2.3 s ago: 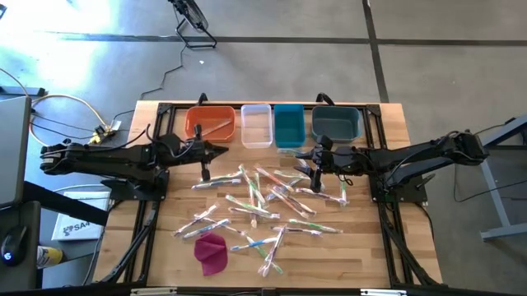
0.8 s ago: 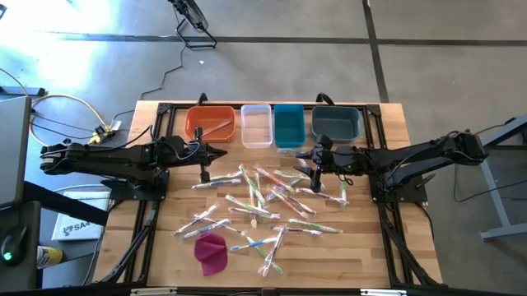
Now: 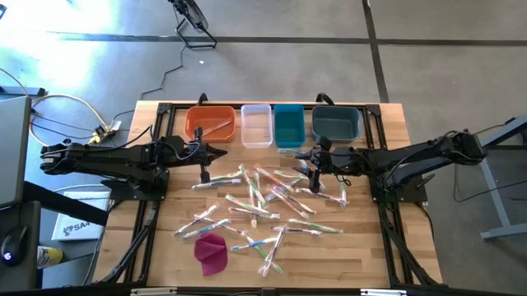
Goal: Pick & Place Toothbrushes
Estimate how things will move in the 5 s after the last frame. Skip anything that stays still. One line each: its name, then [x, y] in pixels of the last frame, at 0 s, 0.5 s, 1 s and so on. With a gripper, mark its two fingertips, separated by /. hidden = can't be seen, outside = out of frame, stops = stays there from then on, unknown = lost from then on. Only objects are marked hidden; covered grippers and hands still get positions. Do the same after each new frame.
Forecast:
robot's left gripper: [227, 152]/[227, 152] [227, 153]/[227, 153] [228, 153]/[228, 153] [228, 153]/[228, 153] [228, 153]/[228, 153] [222, 155]/[222, 155] [218, 152]/[218, 152] stops
robot's right gripper: [293, 167]/[295, 158] [293, 168]/[295, 159] [293, 168]/[295, 159] [293, 168]/[295, 159] [292, 167]/[295, 158] [290, 164]/[292, 155] [290, 162]/[292, 152] [298, 174]/[300, 165] [300, 176]/[302, 168] stops

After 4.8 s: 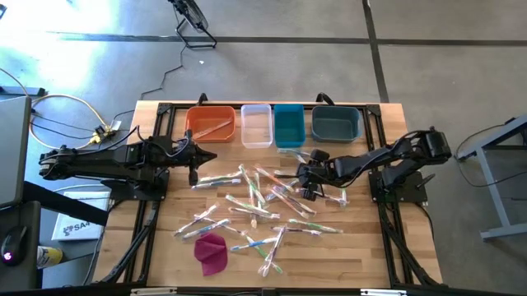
wrapped green toothbrush: [296, 175] [296, 175] [296, 175] [296, 175] [295, 176] [294, 175] [293, 173] [284, 165] [272, 151] [268, 147] [267, 146]
robot's left gripper: [217, 155]/[217, 155] [217, 155]/[217, 155] [216, 156]/[216, 156] [216, 156]/[216, 156] [216, 156]/[216, 156] [216, 156]/[216, 156] [216, 156]/[216, 156] [216, 156]/[216, 156] [216, 156]/[216, 156] [218, 154]/[218, 154] [232, 157]/[232, 157]
robot's right gripper: [301, 179]/[304, 171] [301, 178]/[304, 170] [301, 178]/[304, 170] [301, 181]/[304, 173] [305, 181]/[308, 174] [306, 179]/[306, 177] [304, 178]/[304, 177] [298, 172]/[298, 171] [283, 160]/[283, 160] [280, 153]/[281, 153] [279, 154]/[280, 153]

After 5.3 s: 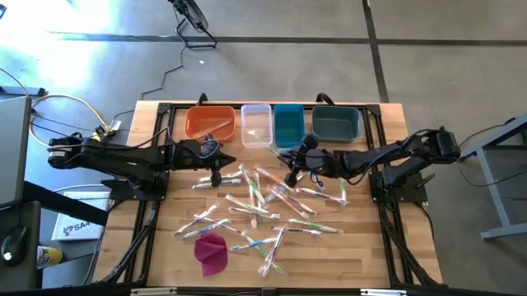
wrapped green toothbrush: [266, 146] [264, 149] [262, 152] stops
robot's left gripper: [236, 159]/[236, 159] [237, 154]/[237, 154] [235, 145]/[235, 145] [237, 149]/[237, 149] [239, 146]/[239, 149] [248, 142]/[247, 151] [251, 150]/[249, 159] [252, 147]/[251, 156] [261, 151]/[259, 160] [260, 152]/[259, 157] [260, 154]/[260, 155]

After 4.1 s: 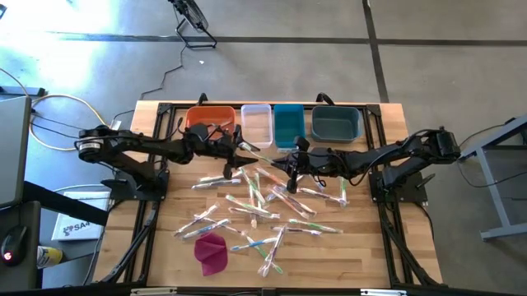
wrapped green toothbrush: [259, 155] [260, 155] [260, 155] [261, 155] [261, 149] [257, 125] [251, 117] [251, 118] [253, 119] [255, 119] [251, 123]
robot's left gripper: [261, 151]/[259, 160] [260, 153]/[260, 156] [260, 154]/[260, 155] [260, 155]/[260, 155] [260, 152]/[260, 152] [258, 121]/[258, 121] [248, 111]/[248, 111] [252, 119]/[252, 119] [248, 112]/[252, 116] [248, 103]/[253, 109] [247, 102]/[252, 108]
robot's right gripper: [272, 163]/[273, 162] [273, 163]/[273, 162] [273, 163]/[273, 162] [272, 169]/[275, 159] [295, 167]/[297, 156] [295, 170]/[297, 160] [289, 176]/[292, 168] stops

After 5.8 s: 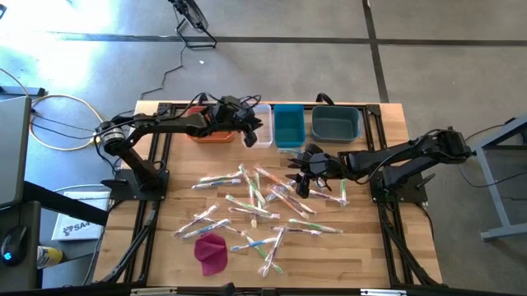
robot's left gripper: [262, 122]/[263, 125] [266, 137]/[266, 137] [252, 141]/[252, 141] [237, 157]/[237, 157] [236, 161]/[236, 161] stops
robot's right gripper: [286, 175]/[288, 167] [286, 175]/[288, 167] [296, 172]/[298, 164] [298, 171]/[300, 163] [298, 171]/[300, 163] [297, 171]/[299, 163] [309, 169]/[313, 163] [308, 172]/[314, 167] [310, 176]/[316, 171] stops

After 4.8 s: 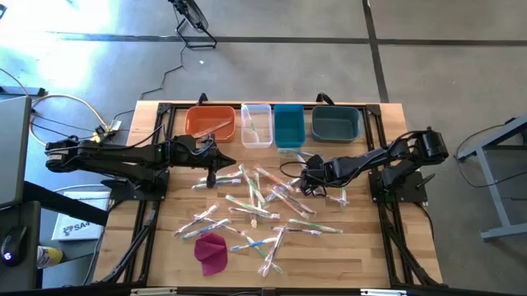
wrapped blue toothbrush: [310, 171] [310, 171] [310, 171] [310, 170] [304, 163] [289, 141] [280, 120] [283, 111] [286, 113] [288, 117] [288, 118]
robot's right gripper: [309, 179]/[316, 175] [311, 179]/[317, 176] [312, 180]/[316, 178] [315, 178]/[315, 178] [313, 173]/[313, 173] [296, 150]/[296, 150] [286, 130]/[286, 130] [289, 121]/[289, 121] [290, 125]/[290, 125] stops

